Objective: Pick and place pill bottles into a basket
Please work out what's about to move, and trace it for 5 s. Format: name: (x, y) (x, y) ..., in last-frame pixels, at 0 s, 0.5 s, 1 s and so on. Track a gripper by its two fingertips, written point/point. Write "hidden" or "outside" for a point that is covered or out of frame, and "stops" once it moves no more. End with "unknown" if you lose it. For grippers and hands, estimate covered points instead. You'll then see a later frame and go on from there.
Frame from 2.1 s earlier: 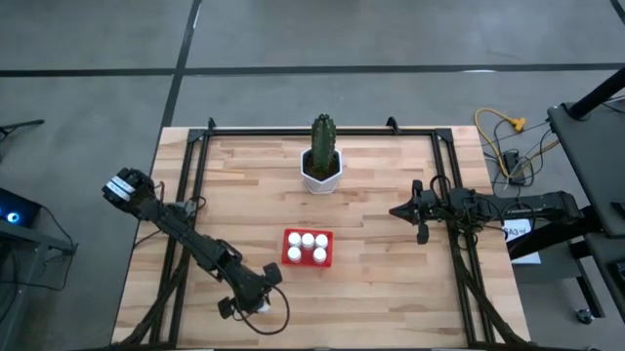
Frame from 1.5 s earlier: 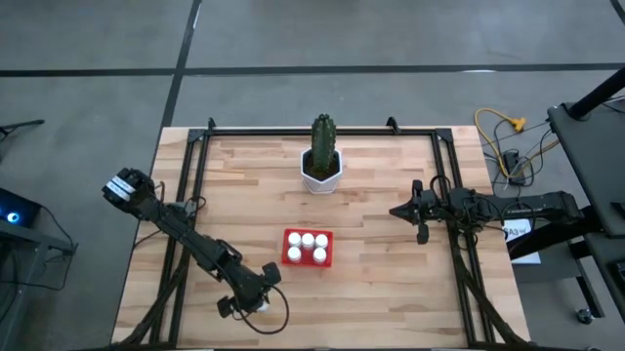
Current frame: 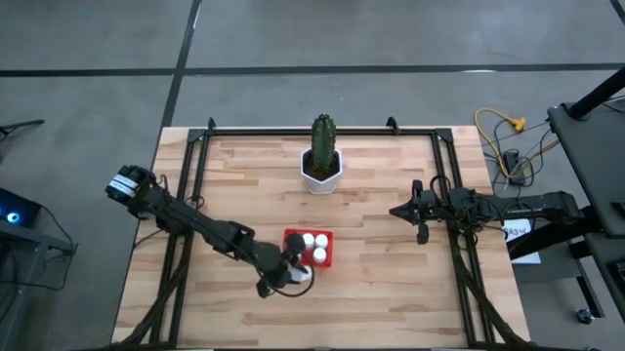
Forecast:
white pill bottle: (300, 273) (305, 264) (304, 257) stops
robot's left gripper: (307, 274)/(301, 282) (311, 265)/(306, 273) (312, 257)/(307, 266) (308, 254)/(303, 262) (310, 256)/(306, 264) (313, 254)/(307, 265) (312, 252)/(307, 263) (295, 231)/(291, 244) (277, 203)/(276, 217) (259, 193)/(259, 207) (248, 199)/(248, 199)

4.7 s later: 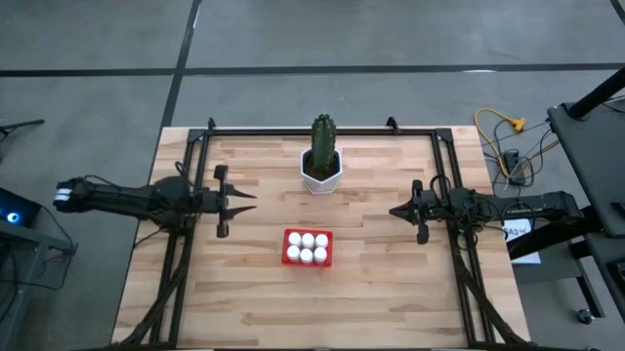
robot's left gripper: (254, 195)/(254, 204) (238, 197)/(238, 197) (232, 199)/(232, 199) (230, 203)/(230, 203) (237, 208)/(237, 208) (246, 213)/(246, 213) (249, 214)/(249, 214) stops

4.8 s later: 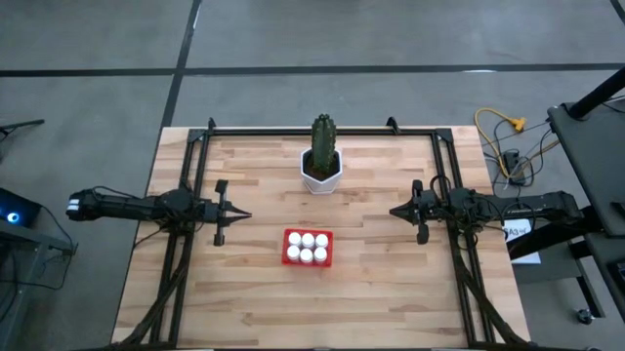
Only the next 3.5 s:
robot's left gripper: (252, 216)/(252, 216) (251, 213)/(251, 213) (244, 193)/(244, 193) (248, 196)/(248, 196) (249, 197)/(249, 197) (250, 201)/(250, 201) stops

